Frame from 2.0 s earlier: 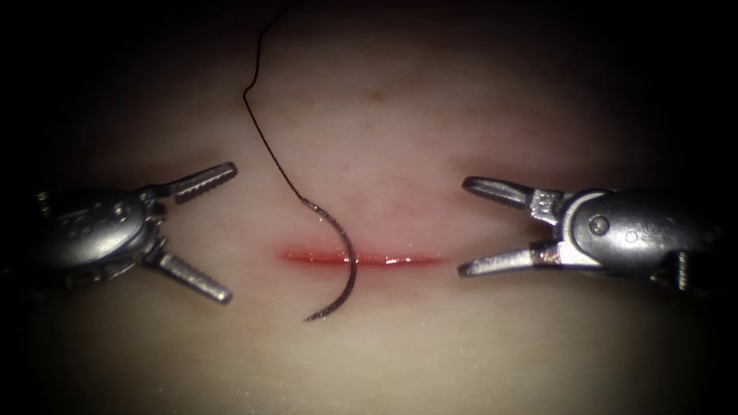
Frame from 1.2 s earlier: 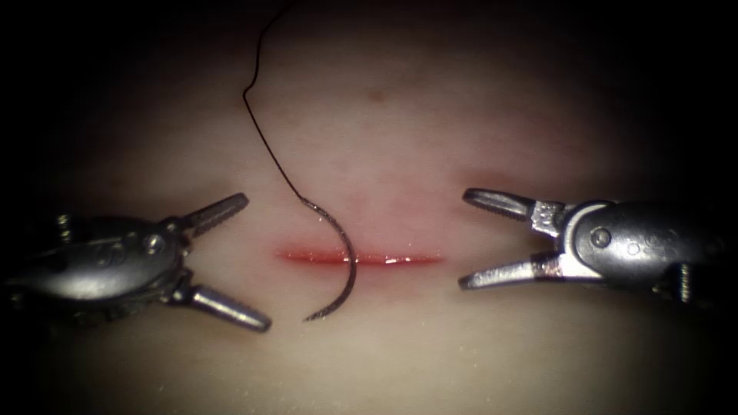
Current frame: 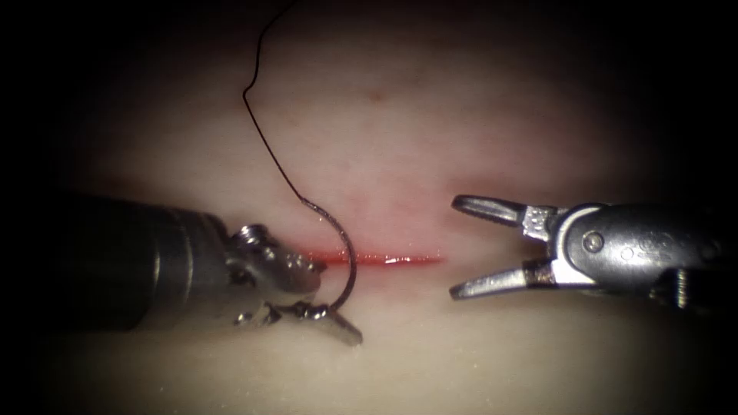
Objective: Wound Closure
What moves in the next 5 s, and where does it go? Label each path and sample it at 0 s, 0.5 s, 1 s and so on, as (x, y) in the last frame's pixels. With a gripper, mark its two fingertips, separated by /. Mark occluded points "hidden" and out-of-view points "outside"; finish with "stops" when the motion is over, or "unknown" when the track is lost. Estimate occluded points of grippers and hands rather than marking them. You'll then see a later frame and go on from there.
curved suture needle: (340, 261) (364, 261) (344, 203) (364, 177) (366, 178) (364, 186) (362, 194) (374, 197) (388, 198) (391, 198) (396, 198)
black suture thread: (264, 99) (296, 95) (303, 62) (321, 49) (326, 47) (328, 49) (329, 50) (361, 50) (400, 49) (408, 48) (409, 48)
left gripper: (324, 267)/(359, 340) (337, 315)/(344, 332) (317, 263)/(323, 280) (334, 245)/(342, 263) (326, 224)/(349, 281) (312, 204)/(353, 308) (297, 183)/(357, 336) (306, 167)/(363, 314) (322, 152)/(371, 279) (367, 160)/(408, 261) (408, 206)/(422, 243)
right gripper: (454, 203)/(452, 293) (452, 209)/(450, 299) (447, 190)/(431, 261) (438, 152)/(401, 204) (419, 135)/(384, 175) (398, 125)/(369, 153) (378, 114)/(354, 131) (369, 111)/(353, 130) (362, 111)/(357, 134) stops

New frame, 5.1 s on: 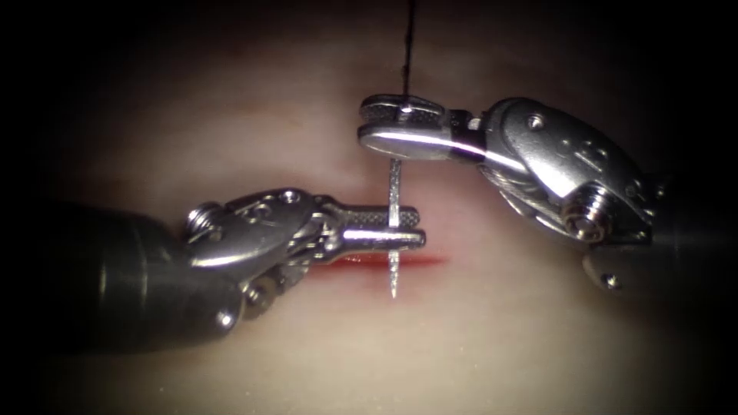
curved suture needle: (397, 198) (376, 221) (371, 224) (374, 219) (378, 208) (385, 187) (391, 166) (376, 160) (368, 160) (360, 182) (359, 215)
black suture thread: (409, 47) (473, 71) (457, 74) (452, 69) (429, 65) (378, 62) (326, 59) (297, 65) (289, 77) (279, 116) (282, 187)
left gripper: (416, 217)/(423, 239) (397, 216)/(400, 232) (393, 221)/(397, 234) (398, 219)/(400, 233) (389, 226)/(392, 241) (363, 247)/(366, 262) (336, 268)/(340, 283) (345, 287)/(348, 297) (354, 305)/(359, 323) (359, 312)/(363, 330) (321, 305)/(325, 322)
right gripper: (362, 107)/(360, 136) (348, 130)/(346, 183) (346, 124)/(345, 206) (329, 137)/(327, 188) (325, 139)/(323, 171) (341, 127)/(338, 154) (356, 114)/(353, 137) (345, 114)/(341, 135) (339, 112)/(336, 135) (332, 130)/(329, 151) (331, 181)/(327, 201)

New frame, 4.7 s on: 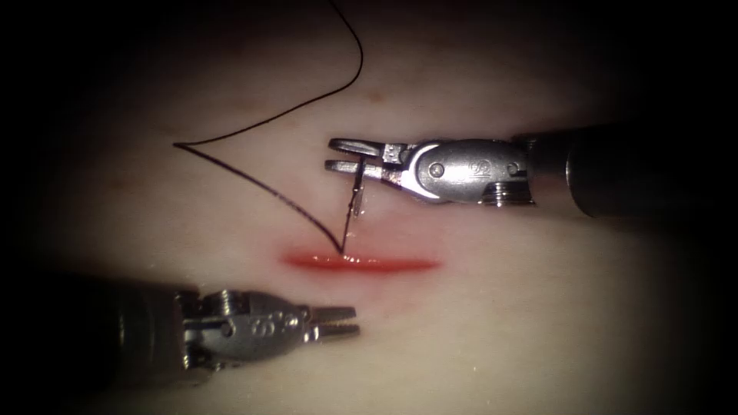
curved suture needle: (357, 189) (360, 233) (354, 236) (346, 237) (336, 236) (346, 212) (354, 195) (347, 197) (344, 208) (350, 212) (347, 204)
black suture thread: (280, 139) (284, 219) (277, 198) (271, 172) (266, 143) (269, 104) (273, 79) (256, 84) (262, 84) (282, 79) (262, 82)
left gripper: (354, 312)/(359, 330) (300, 300)/(303, 317) (295, 301)/(299, 319) (310, 303)/(314, 322) (338, 307)/(343, 326) (347, 315)/(352, 333) (352, 320)/(356, 339) (346, 324)/(349, 342) (341, 327)/(345, 345) stops
right gripper: (330, 144)/(326, 165) (332, 205)/(327, 225) (327, 208)/(323, 228) (323, 212)/(318, 232) (319, 217)/(314, 235) (322, 194)/(317, 207) (324, 181)/(322, 189) (315, 167)/(310, 181) (328, 146)/(314, 180) (350, 145)/(333, 182) (334, 156)/(325, 172)

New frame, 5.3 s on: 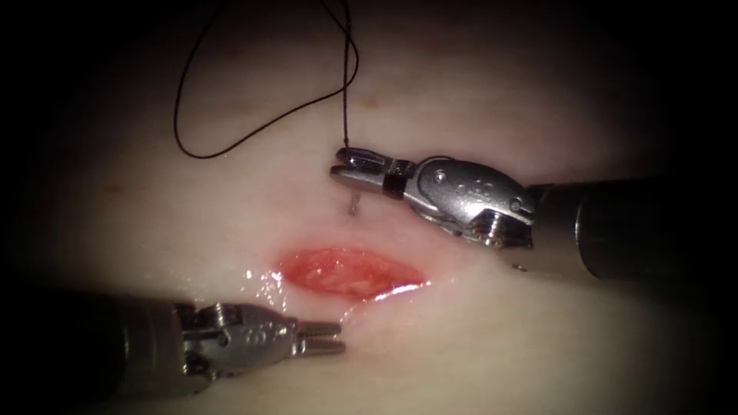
curved suture needle: (353, 203) (346, 195) (339, 193) (332, 200) (327, 221) (325, 236) (324, 250) (332, 249) (332, 248) (329, 247) (339, 241)
black suture thread: (274, 80) (275, 74) (271, 72) (260, 73) (252, 76) (249, 78) (248, 80) (271, 78) (268, 79) (253, 79) (277, 76)
left gripper: (340, 329)/(344, 347) (341, 329)/(344, 347) (341, 330)/(343, 348) (340, 332)/(341, 351) (335, 335)/(337, 353) (319, 335)/(321, 352) (300, 333)/(301, 350) (294, 333)/(295, 349) (292, 334)/(293, 350) (276, 335)/(278, 353) (267, 330)/(269, 348)
right gripper: (339, 154)/(332, 172) (330, 141)/(325, 157) (320, 137)/(316, 150) (309, 147)/(306, 157) (303, 175)/(303, 185) (292, 178)/(292, 201) (279, 175)/(278, 214) (305, 149)/(295, 195) (328, 154)/(317, 189) (312, 173)/(308, 185) (332, 174)/(330, 181)

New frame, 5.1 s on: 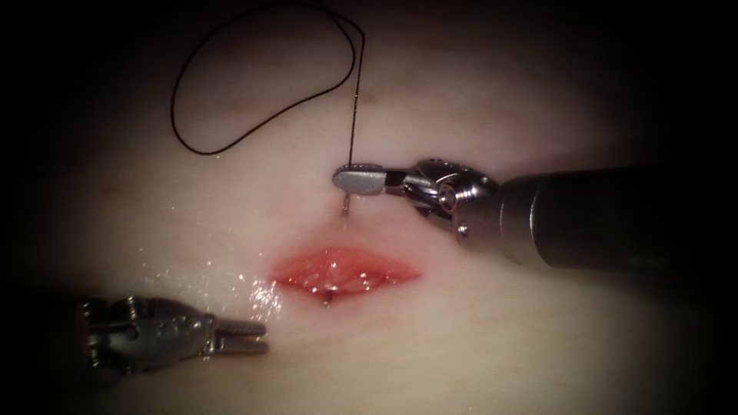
curved suture needle: (341, 240) (333, 270) (337, 277) (346, 268) (344, 276) (348, 267) (353, 253) (359, 240) (361, 233) stops
black suture thread: (281, 75) (274, 93) (282, 96) (301, 94) (293, 104) (294, 116) (298, 129) (302, 142) (309, 145) stops
left gripper: (265, 329)/(268, 347) (271, 325)/(274, 353) (299, 308)/(299, 360) (352, 290)/(349, 359) (363, 305)/(362, 337) (371, 299)/(372, 326) (383, 287)/(384, 319) (394, 274)/(395, 311) (397, 281)/(398, 309) stops
right gripper: (336, 174)/(334, 180) (321, 211)/(321, 222) (352, 205)/(353, 226) (437, 177)/(441, 199) (438, 181)/(437, 192) (424, 209)/(423, 217) (411, 241)/(410, 249) (399, 273)/(398, 281) (410, 235)/(412, 266) (379, 223)/(381, 253) (339, 218)/(339, 241)

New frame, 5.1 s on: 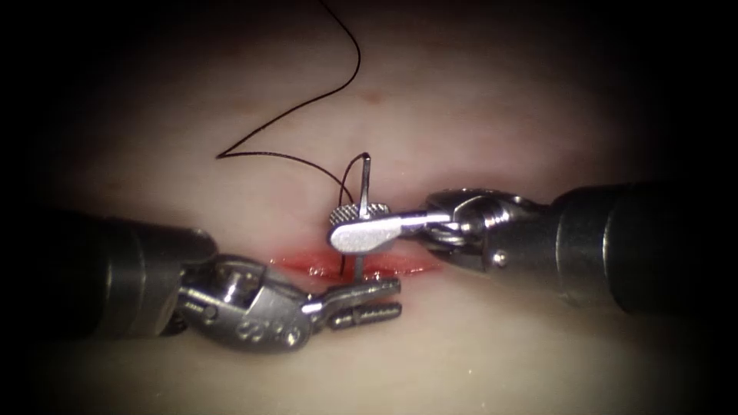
curved suture needle: (362, 234) (366, 235) (369, 233) (381, 237) (389, 249) (391, 249) (392, 258) (373, 238) (360, 233) (352, 240) (352, 263)
black suture thread: (311, 145) (312, 145) (313, 145) (315, 145) (318, 147) (319, 148) (319, 150) (312, 151) (306, 154) (303, 159) (304, 165)
left gripper: (399, 285)/(400, 310) (402, 287)/(404, 311) (404, 283)/(407, 308) (366, 232)/(395, 352) (332, 313)/(339, 352) (335, 297)/(334, 307) (337, 279)/(336, 287) (331, 278)/(319, 294) (327, 281)/(312, 300) stops
right gripper: (331, 217)/(331, 239) (326, 207)/(326, 222) (331, 204)/(331, 226) (349, 200)/(347, 214) (358, 197)/(356, 213) (363, 192)/(361, 209) (363, 199)/(362, 217) (353, 178)/(351, 198) (342, 173)/(339, 194) (335, 181)/(330, 202) (337, 211)/(331, 232)

